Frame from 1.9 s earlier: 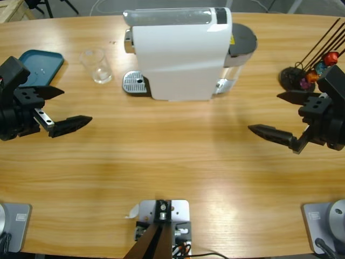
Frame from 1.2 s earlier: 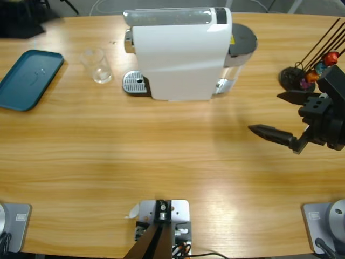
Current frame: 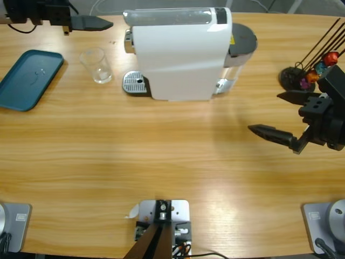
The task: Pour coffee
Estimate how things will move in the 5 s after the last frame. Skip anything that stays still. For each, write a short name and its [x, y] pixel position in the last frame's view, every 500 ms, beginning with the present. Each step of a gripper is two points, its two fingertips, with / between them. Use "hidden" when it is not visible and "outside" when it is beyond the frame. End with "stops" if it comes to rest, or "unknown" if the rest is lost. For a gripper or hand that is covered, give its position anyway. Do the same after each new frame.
silver coffee machine lever: [168, 17] [168, 17] [168, 15] [176, 12] [199, 6] [205, 6] stops
robot's left gripper: [100, 20]/outside [115, 8]/outside outside outside outside outside outside/[17, 75] outside/[21, 90] [3, 81]/[29, 91] stops
robot's right gripper: [243, 96]/[266, 67] [243, 96]/[266, 67] [243, 96]/[266, 67] [243, 96]/[266, 67] [243, 96]/[266, 67] [243, 96]/[266, 67] [272, 71]/[303, 55] [330, 10]/outside [314, 20]/[337, 23] [305, 24]/[327, 27] [312, 28]/[312, 28]

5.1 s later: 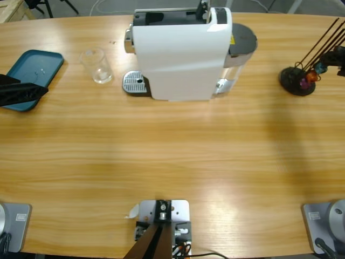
red coffee capsule: hidden [329, 57] hidden [261, 40] [178, 7] [144, 8] [143, 10] [146, 10] [148, 10] hidden hidden
robot's left gripper: [5, 81]/[32, 91] [6, 82]/[32, 92] [9, 84]/[35, 94] [11, 81]/[39, 92] stops
robot's right gripper: [312, 29]/[312, 29] [312, 29]/[312, 29] outside [262, 4]/[262, 4] outside outside outside outside outside outside outside

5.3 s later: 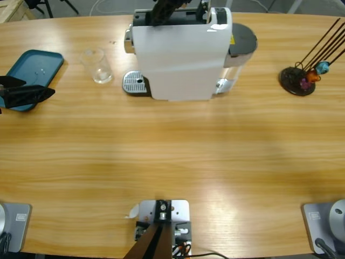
silver coffee machine lever: [205, 6] [205, 6] [205, 6] [205, 6] [193, 8] [182, 10] [171, 12] hidden [168, 17] stops
robot's left gripper: [12, 82]/[40, 93] [12, 82]/[40, 92] [12, 82]/[39, 92] [12, 82]/[39, 92] [12, 82]/[39, 92] [12, 82]/[39, 92] [12, 82]/[39, 93] [12, 83]/[40, 93] [12, 84]/[40, 94] [18, 77]/[48, 87] [50, 65]/[81, 75]
robot's right gripper: outside outside outside outside outside outside outside [114, 1]/[114, 1] outside [232, 47]/[263, 0] [277, 91]/[303, 47]

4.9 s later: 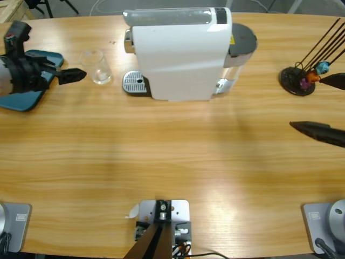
clear glass cup: [96, 66] [96, 66] [104, 71] [108, 76] [108, 76] [108, 76] [106, 74] [113, 71] [120, 67] [128, 68] [129, 70]
robot's left gripper: [47, 64]/[77, 74] [62, 58]/[91, 64] [83, 60]/[107, 65] [70, 44]/[96, 49] [86, 61]/[111, 70] [87, 66]/[112, 73] [96, 69]/[108, 73] [89, 64]/[101, 70] [109, 56]/[120, 63] [116, 54]/[136, 67] [116, 57]/[136, 71]
robot's right gripper: [277, 88]/[303, 44] [277, 92]/[302, 48] [277, 89]/[304, 46] [274, 91]/[300, 48] [274, 92]/[300, 50] [273, 91]/[299, 49] [273, 91]/[299, 50] [273, 92]/[299, 50] [277, 91]/[303, 49] [279, 87]/[306, 46] [280, 86]/[308, 46]

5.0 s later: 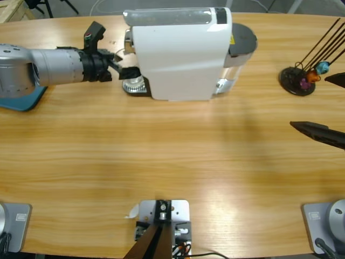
robot's left gripper: [116, 57]/[136, 71] [90, 61]/[112, 76] outside/[23, 88] outside outside outside/[4, 95] outside/[4, 95] outside/[5, 95] outside/[7, 97] outside/[8, 97] outside/[17, 97]
robot's right gripper: [280, 86]/[308, 46] [279, 88]/[307, 47] [294, 1]/[294, 1] outside outside outside outside outside outside outside outside

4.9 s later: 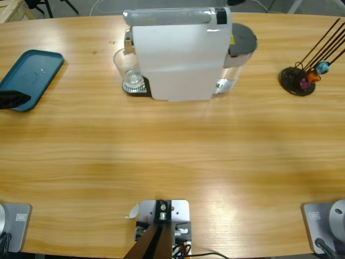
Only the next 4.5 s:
robot's left gripper: outside/[15, 98] outside/[29, 86] [21, 77]/[46, 98] [28, 86]/[51, 108] [30, 85]/[53, 107] [32, 85]/[55, 107] [32, 85]/[55, 104] [35, 84]/[58, 103] [39, 84]/[62, 103] [64, 81]/[87, 98]
robot's right gripper: outside [296, 42]/[329, 9] [284, 69]/[313, 37] [278, 79]/[304, 47] [274, 78]/[300, 48] [274, 80]/[300, 50] [274, 80]/[300, 50] [273, 80]/[299, 50] [270, 80]/[296, 51] [270, 75]/[298, 48]

